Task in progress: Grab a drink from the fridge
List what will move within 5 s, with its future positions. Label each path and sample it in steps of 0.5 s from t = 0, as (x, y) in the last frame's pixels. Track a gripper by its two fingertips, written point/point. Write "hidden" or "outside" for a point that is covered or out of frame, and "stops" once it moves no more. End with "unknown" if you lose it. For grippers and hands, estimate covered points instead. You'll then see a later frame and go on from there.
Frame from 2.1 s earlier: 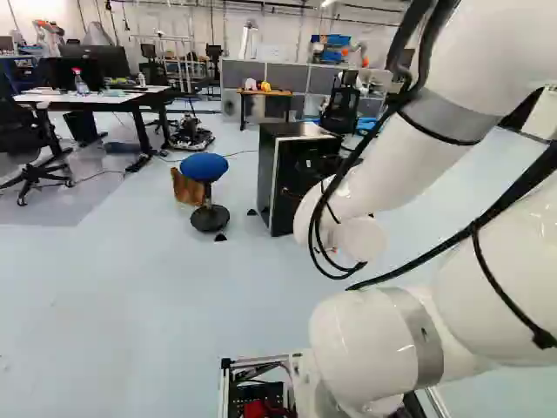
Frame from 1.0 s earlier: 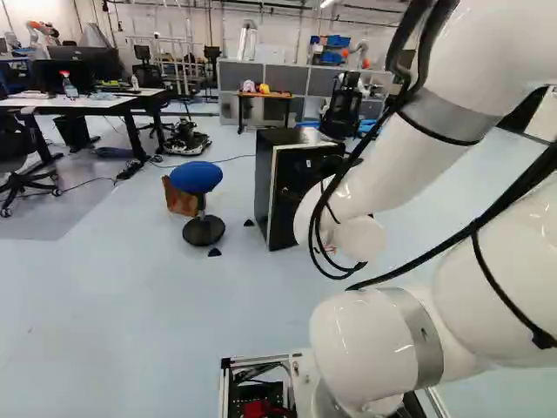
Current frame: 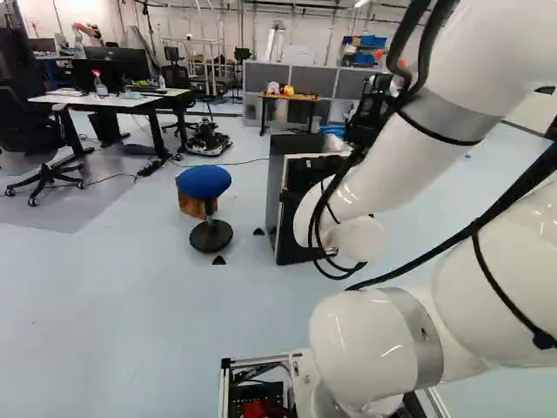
black mini fridge door: (315, 210) (320, 218) (325, 225) (329, 231) stops
robot's right gripper: (285, 189)/(323, 189) (285, 189)/(323, 189) (285, 189)/(323, 189) (285, 189)/(323, 189) (285, 189)/(323, 189) (283, 187)/(320, 187) (283, 183)/(319, 188) (288, 181)/(323, 190) stops

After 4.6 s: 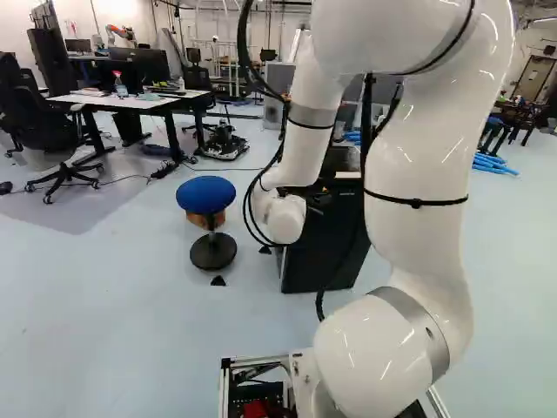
black mini fridge door: (331, 234) (331, 234) (331, 234) (331, 234) (331, 237) (333, 243) (335, 247) stops
robot's right gripper: (289, 179)/(322, 189) (292, 180)/(324, 190) (295, 185)/(326, 196) (297, 183)/(326, 196) (303, 186)/(332, 199) (306, 194)/(337, 209) (312, 197)/(345, 213) (314, 197)/(347, 213) (314, 197)/(347, 213) (315, 197)/(347, 214) (318, 199)/(351, 216)

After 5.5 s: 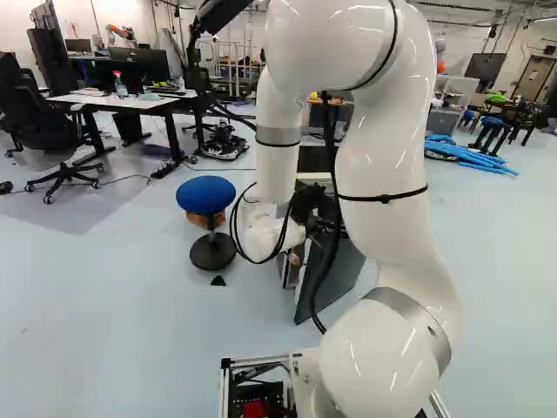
black mini fridge door: (339, 253) (343, 259) (349, 265) (358, 270) (370, 274) (384, 277) (396, 277) (408, 276) (416, 273) (424, 269) (427, 267)
robot's right gripper: (325, 203)/(358, 222) (335, 209)/(368, 231) (348, 216)/(380, 243) (364, 223)/(391, 256) (374, 228)/(395, 264) (389, 228)/(403, 266) (407, 234)/(410, 271) (424, 239)/(416, 275) (444, 239)/(427, 271) (459, 239)/(437, 268) (463, 236)/(441, 263)

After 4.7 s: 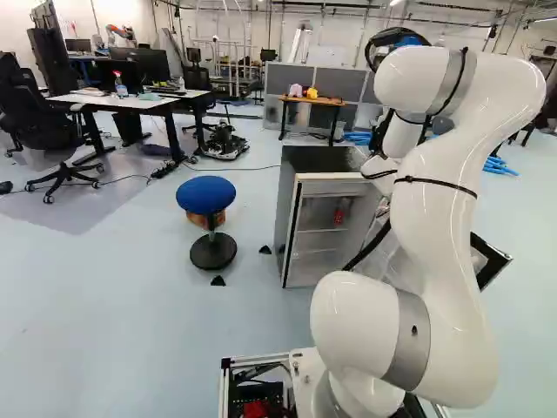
robot's right gripper: (463, 238)/(439, 266) (463, 234)/(443, 263) (465, 227)/(460, 261) (456, 216)/(467, 253) (439, 206)/(464, 241) (416, 200)/(450, 230) (388, 203)/(426, 226) (364, 203)/(401, 219) (342, 204)/(377, 214) (330, 206)/(363, 214) (325, 209)/(356, 215)

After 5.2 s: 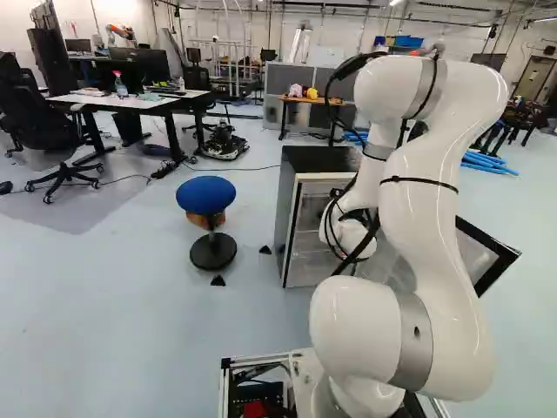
robot's right gripper: (323, 211)/(354, 217) (320, 217)/(349, 222) (318, 222)/(346, 227) (316, 223)/(344, 228) (317, 224)/(344, 229) (319, 222)/(345, 226) (321, 217)/(346, 222) (323, 214)/(347, 219) (323, 213)/(348, 217) (325, 211)/(349, 215) (329, 210)/(344, 213)

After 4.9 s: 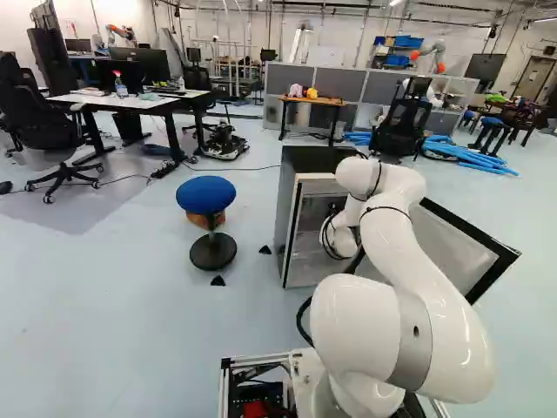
robot's right gripper: (328, 210)/(346, 213) (332, 210)/(341, 212) (335, 212)/(344, 214) (337, 213)/(346, 215) (335, 213)/(345, 215) (332, 213)/(343, 215) (330, 213)/(341, 215) (327, 212)/(339, 214) (329, 205)/(341, 207) (330, 201)/(343, 202) (332, 194)/(345, 196)

